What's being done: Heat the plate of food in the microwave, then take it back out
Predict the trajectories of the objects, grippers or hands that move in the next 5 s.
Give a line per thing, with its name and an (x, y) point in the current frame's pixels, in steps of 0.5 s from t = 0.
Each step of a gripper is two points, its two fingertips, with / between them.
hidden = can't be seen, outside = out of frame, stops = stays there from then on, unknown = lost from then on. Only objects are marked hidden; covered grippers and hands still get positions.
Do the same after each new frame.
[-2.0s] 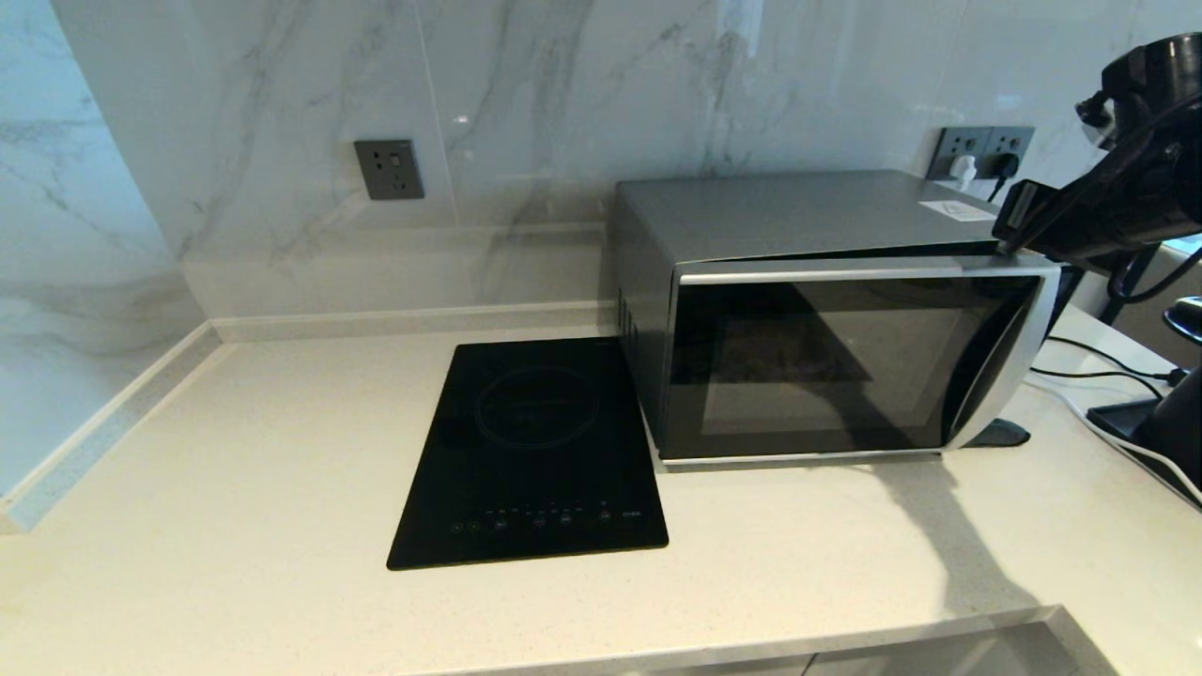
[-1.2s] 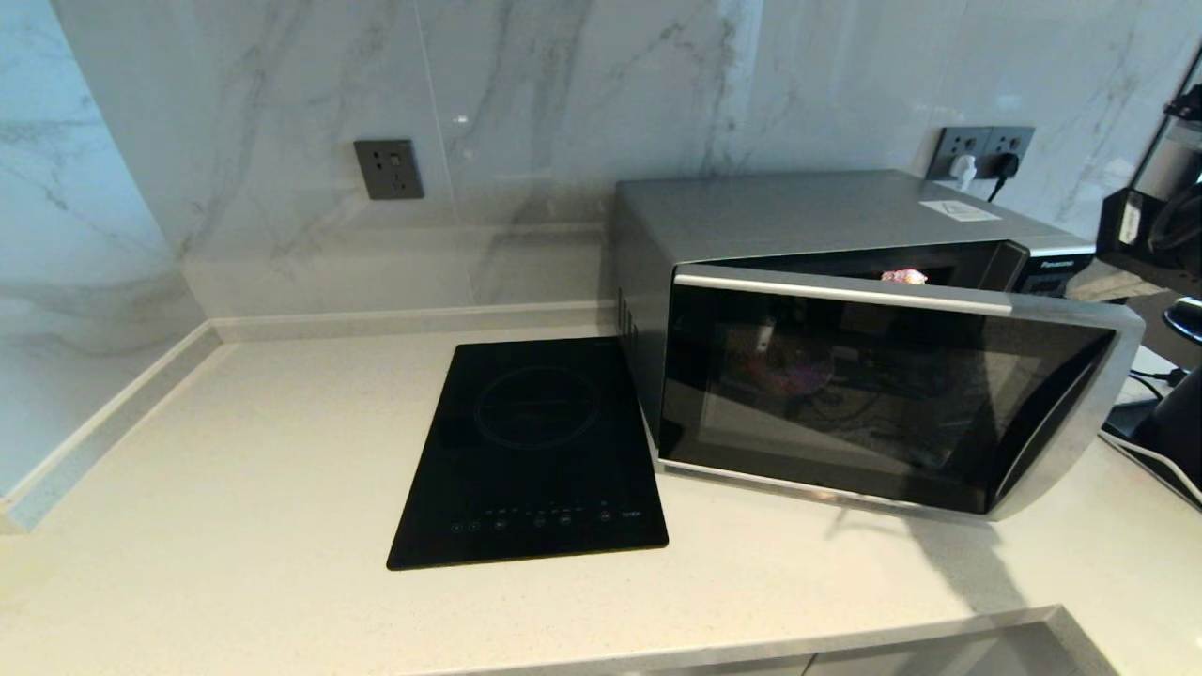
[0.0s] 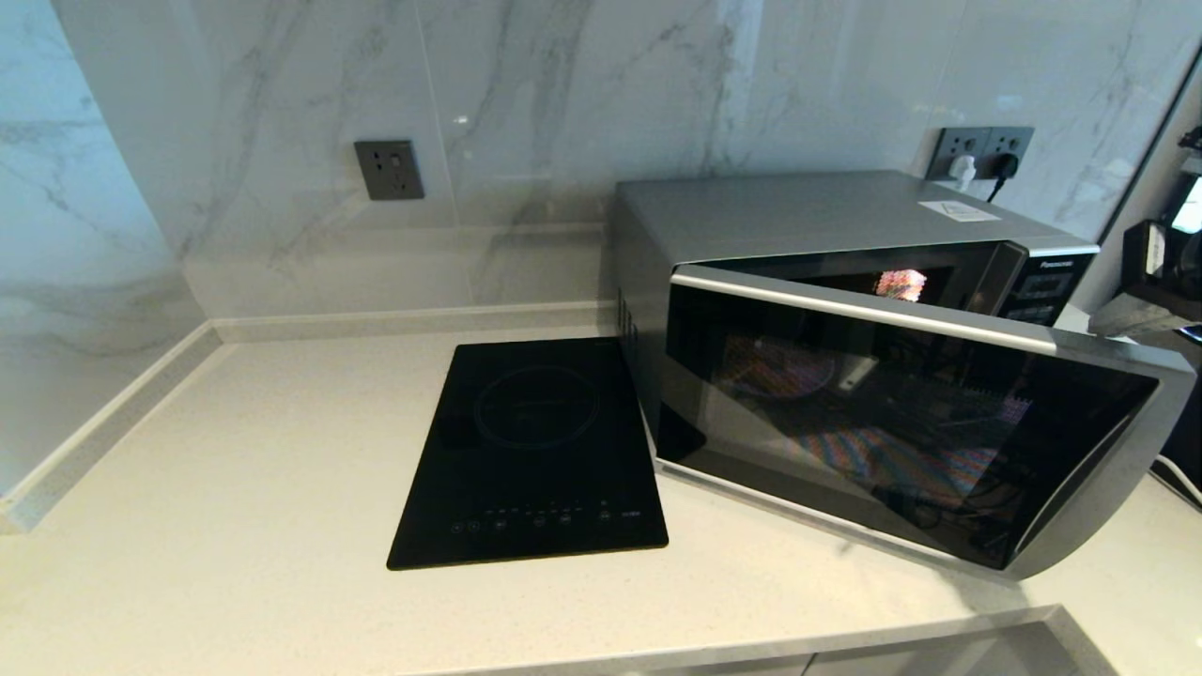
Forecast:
microwave door with dark glass: (918, 409) (929, 420) (907, 478) (820, 521) (733, 527) (772, 530) stops
robot's right gripper: (1065, 335)/(1068, 336) (1052, 354)/(1055, 355) (1054, 430)/(1057, 430) (1052, 481)/(1055, 482) (930, 540)/(933, 540) (879, 563)/(882, 563) (884, 552)/(887, 553) (889, 435)/(938, 456) (811, 387)/(875, 432) (801, 355)/(853, 409) (796, 365)/(844, 419)

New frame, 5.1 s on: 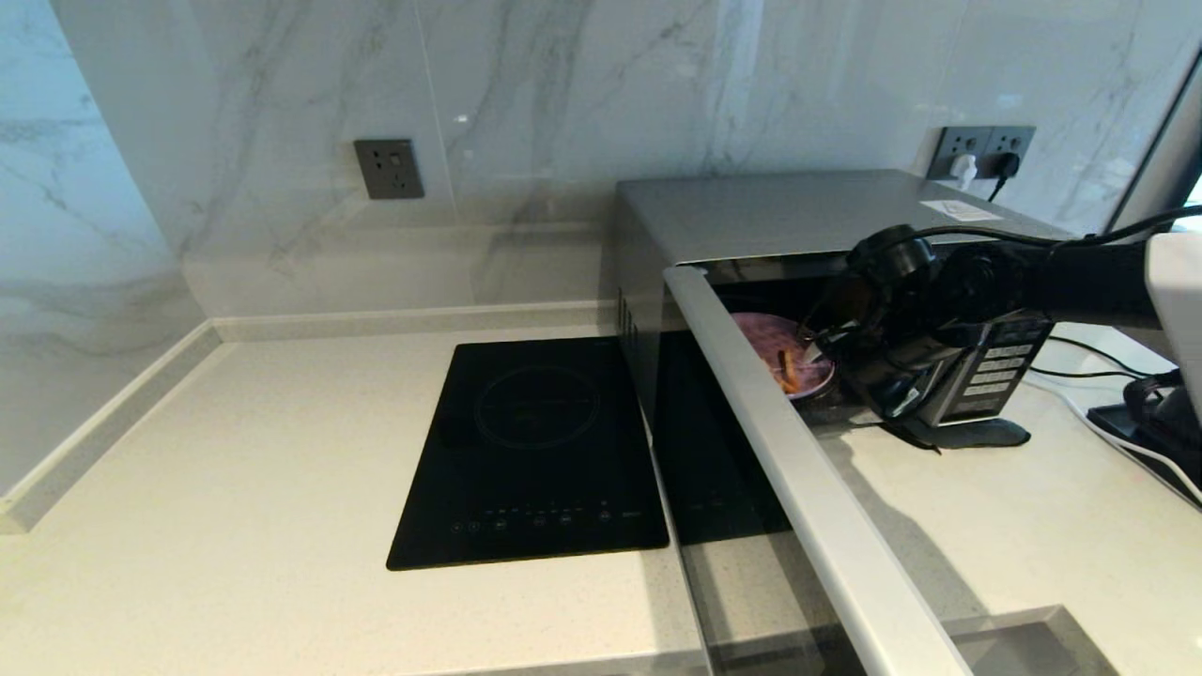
purple plate with fried chicken and fries: (770, 357) (768, 355) (770, 357) (772, 360) (785, 362) (801, 363) (836, 378) (915, 413) (1038, 443) (1132, 461) (1147, 483)
robot's right gripper: (792, 369)/(838, 422) (781, 379)/(827, 431) (786, 391)/(818, 428) (804, 405)/(805, 406) (815, 400)/(816, 401) (843, 391)/(844, 393) (889, 423)/(891, 424) (983, 474)/(985, 476) (1128, 508)/(1131, 511) outside outside

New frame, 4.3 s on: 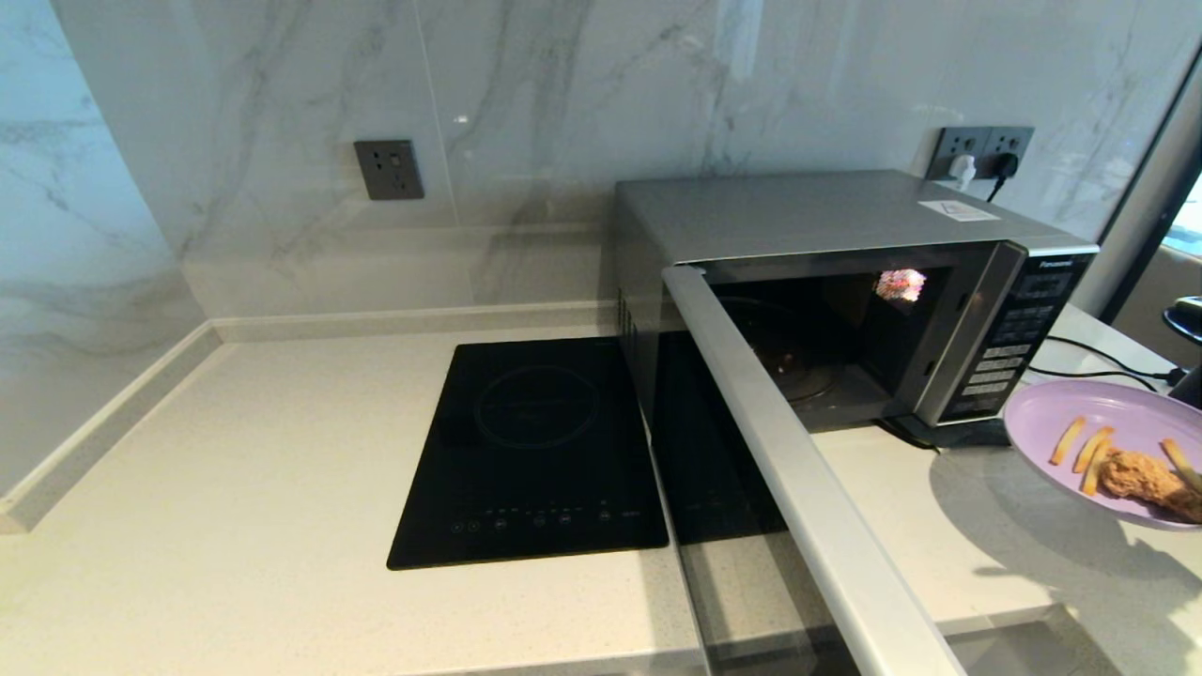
purple plate with fried chicken and fries: (1127, 454) (1142, 476) (1157, 497) (1145, 513) (1140, 519) stops
robot's right gripper: outside outside outside (1197, 578)/(1199, 580) (1188, 584)/(1197, 593) (1175, 555)/outside (1200, 525)/outside outside outside outside outside

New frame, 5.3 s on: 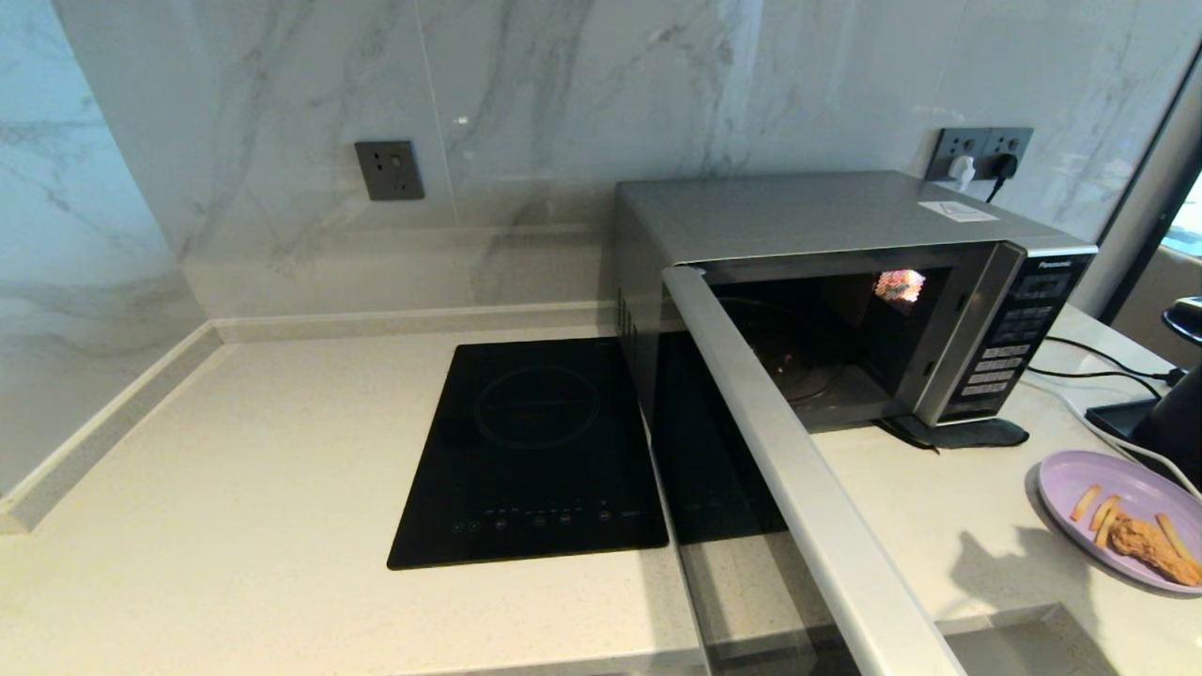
microwave door with dark glass: (763, 531) (763, 531) (763, 531) (763, 531) (763, 531) (765, 531) (804, 531) (861, 515) (909, 482) (926, 439) (902, 400)
robot's right gripper: outside (1187, 332)/(1189, 334) outside (1031, 428)/(1032, 430) (870, 527)/(872, 528) (777, 617)/(781, 617) (800, 598)/(804, 598) (849, 523)/(853, 524) (924, 457)/(927, 458) (941, 402)/(943, 403) (943, 351)/(945, 352)

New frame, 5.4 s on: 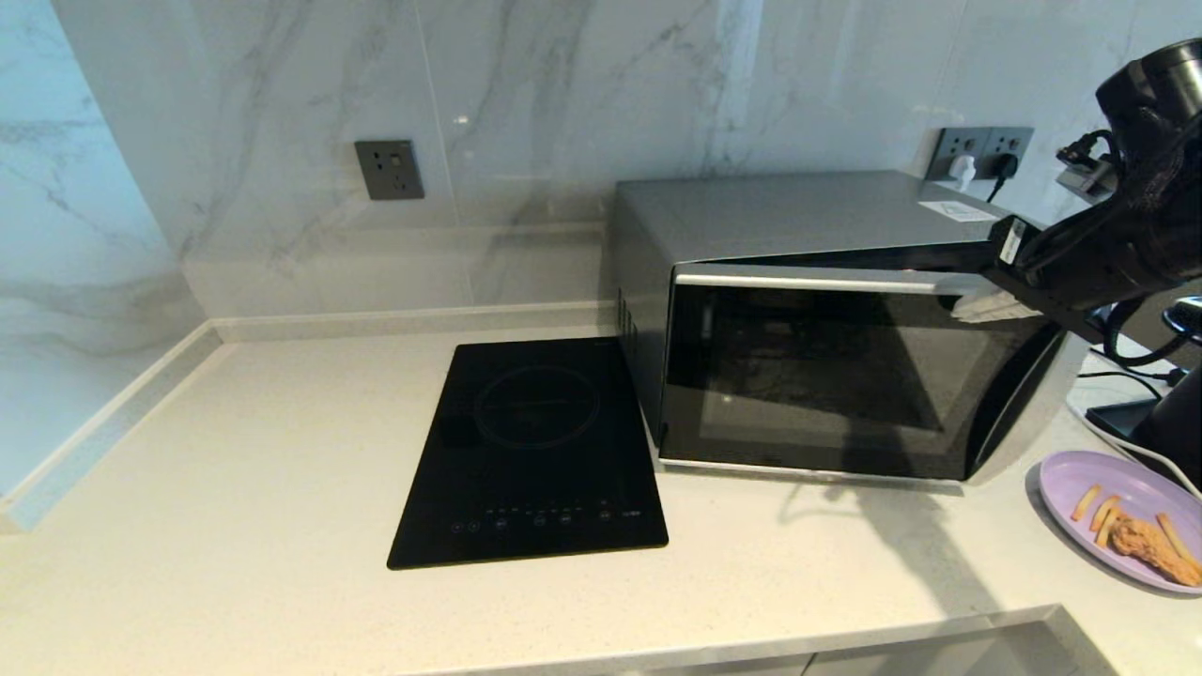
microwave door with dark glass: (864, 368) (841, 357) stops
robot's right gripper: (935, 321)/(937, 322) (925, 298)/(927, 299) (914, 296)/(915, 298) (913, 297)/(914, 298) (985, 317)/(987, 318) (1031, 332)/(1033, 334) (1002, 379)/(1003, 380) (1007, 420)/(1008, 422) (1011, 449)/(1012, 451) (957, 444)/(958, 445) (898, 447)/(899, 448)

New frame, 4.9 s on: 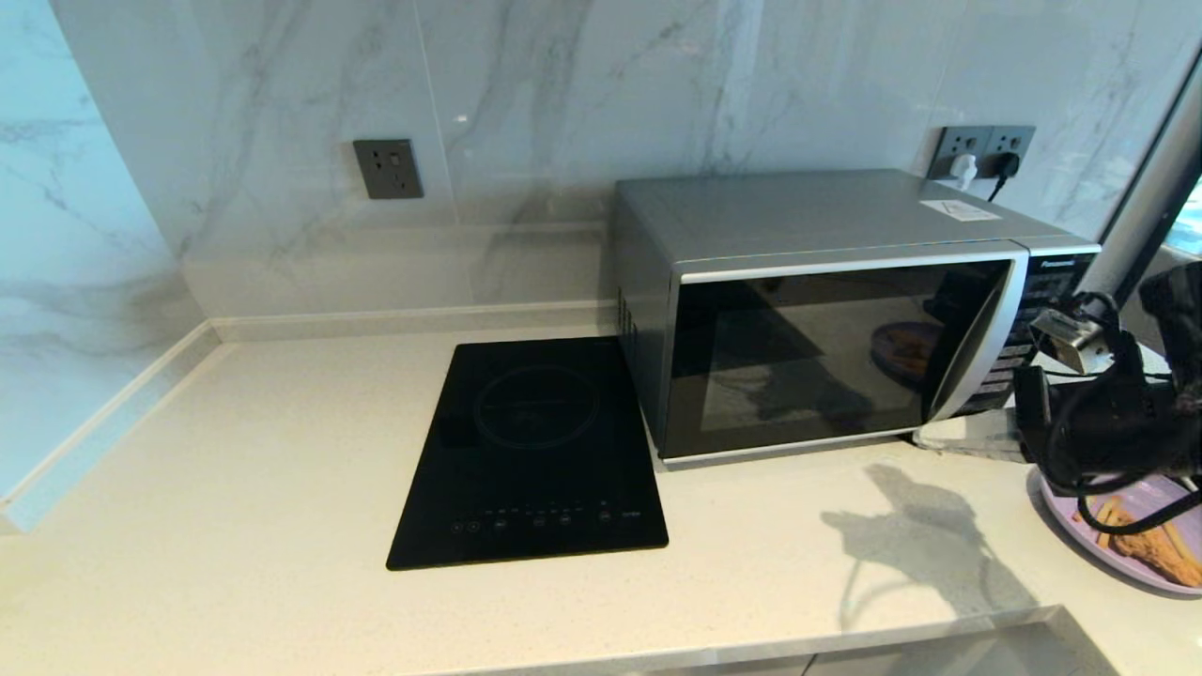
robot's right gripper: (896, 443)/(897, 444) (1072, 486)/(1073, 487) outside outside outside outside outside outside stops

